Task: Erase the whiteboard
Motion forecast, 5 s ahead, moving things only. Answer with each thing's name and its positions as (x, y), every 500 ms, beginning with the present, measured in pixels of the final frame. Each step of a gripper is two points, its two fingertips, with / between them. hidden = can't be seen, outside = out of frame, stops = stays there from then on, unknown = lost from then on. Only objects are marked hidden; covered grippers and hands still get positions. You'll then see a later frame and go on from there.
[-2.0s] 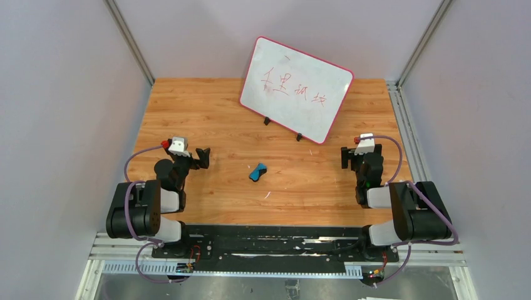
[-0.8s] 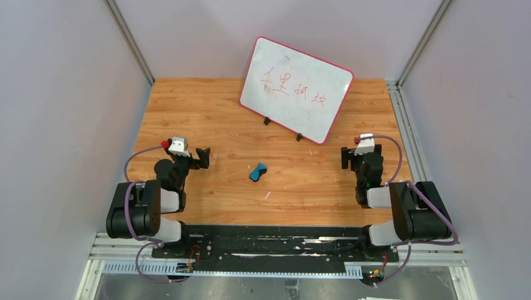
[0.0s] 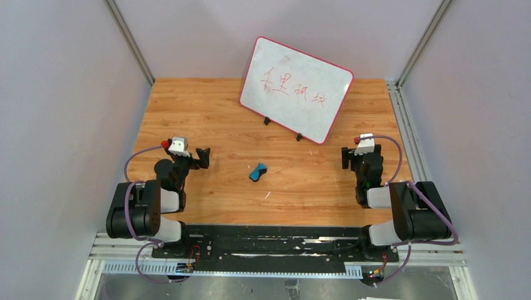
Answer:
left gripper: (199, 148)/(209, 148) (201, 143)/(211, 143) (199, 107)/(205, 105) (218, 107)/(222, 107) (237, 107)/(240, 110) (244, 138)/(250, 135) (251, 169)/(260, 159) (253, 175)/(263, 169) (253, 171)/(265, 174) stops

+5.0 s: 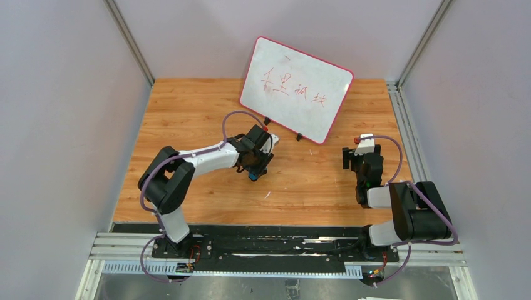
blue eraser: (258, 172) (258, 172) (258, 163) (259, 144) (256, 125) (254, 110) (257, 98) (260, 100) (265, 94) (272, 88) (268, 80)
left gripper: (252, 171)/(264, 175) (252, 170)/(263, 174) (253, 161)/(263, 166) (255, 142)/(261, 147) (254, 121)/(257, 131) (254, 105)/(254, 117) (257, 93)/(257, 105) (260, 95)/(260, 108) (265, 89)/(265, 101) (272, 83)/(272, 95) (268, 75)/(268, 87)
right gripper: (345, 148)/(355, 148) (346, 146)/(357, 147) (364, 136)/(373, 130) (383, 115)/(387, 102) (367, 95)/(370, 92) (353, 81)/(354, 84) (348, 79)/(349, 82) (342, 81)/(343, 85) stops

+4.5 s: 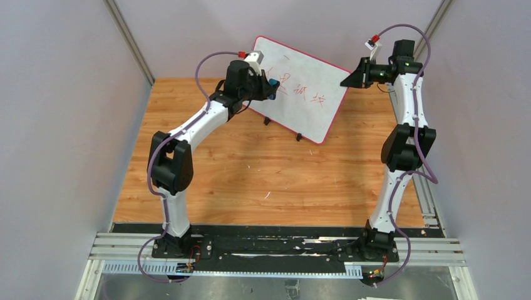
blue eraser: (272, 88) (268, 79) (263, 71) (262, 67) (262, 71) (262, 75) (262, 78) (269, 80) (269, 84) (257, 86) (260, 88)
left gripper: (272, 83)/(272, 95) (268, 74)/(268, 87) (263, 66)/(263, 78) (262, 62)/(262, 74) (262, 66)/(262, 78) (262, 70)/(262, 82) (262, 73)/(262, 85) (269, 75)/(269, 88) (269, 79)/(269, 91) (257, 81)/(257, 94) (260, 83)/(260, 95)

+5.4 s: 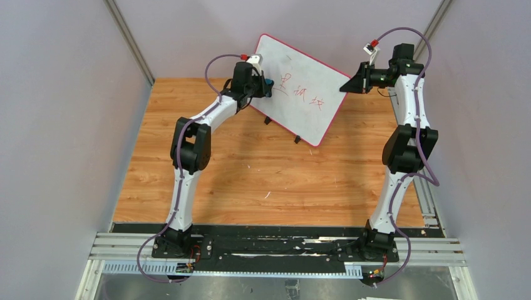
blue eraser: (268, 86) (267, 89) (258, 87) (260, 68) (257, 72) (253, 77) (262, 79) (261, 83) (255, 89) (268, 89) (267, 88)
left gripper: (268, 81)/(268, 94) (267, 84)/(267, 96) (258, 82)/(258, 95) (260, 63)/(260, 75) (257, 67)/(257, 80) (253, 72)/(253, 85) (262, 74)/(262, 87) (261, 78)/(261, 90) (255, 84)/(255, 96) (268, 84)/(268, 96) (267, 83)/(267, 95)

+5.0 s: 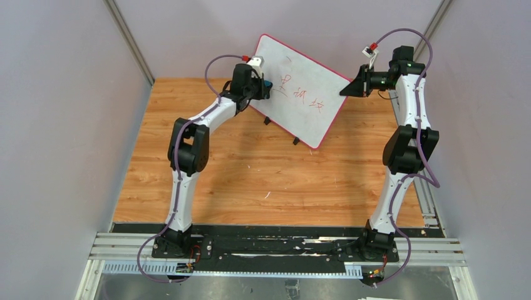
blue eraser: (267, 88) (275, 86) (284, 84) (286, 82) (274, 79) (273, 77) (287, 78) (287, 80) (276, 83) (284, 87) (269, 85)
left gripper: (267, 83)/(267, 95) (275, 81)/(275, 93) (284, 79)/(284, 91) (286, 77)/(285, 90) (274, 74)/(273, 86) (273, 72)/(272, 84) (287, 73)/(286, 85) (287, 75)/(285, 87) (276, 78)/(275, 91) (284, 82)/(283, 95) (269, 80)/(268, 92)

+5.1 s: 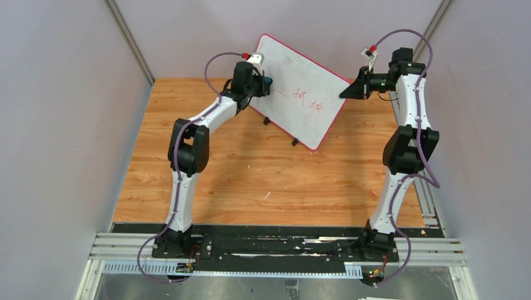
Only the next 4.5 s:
blue eraser: (267, 85) (273, 87) (270, 87) (268, 87) (271, 90) (282, 97) (286, 100) (285, 98) (292, 94) (298, 91)
left gripper: (267, 80)/(266, 92) (273, 82)/(273, 94) (270, 82)/(270, 94) (268, 82)/(268, 94) (271, 85)/(271, 97) (282, 92)/(281, 104) (286, 95)/(286, 108) (285, 93)/(285, 106) (292, 90)/(291, 102) (298, 86)/(297, 98)

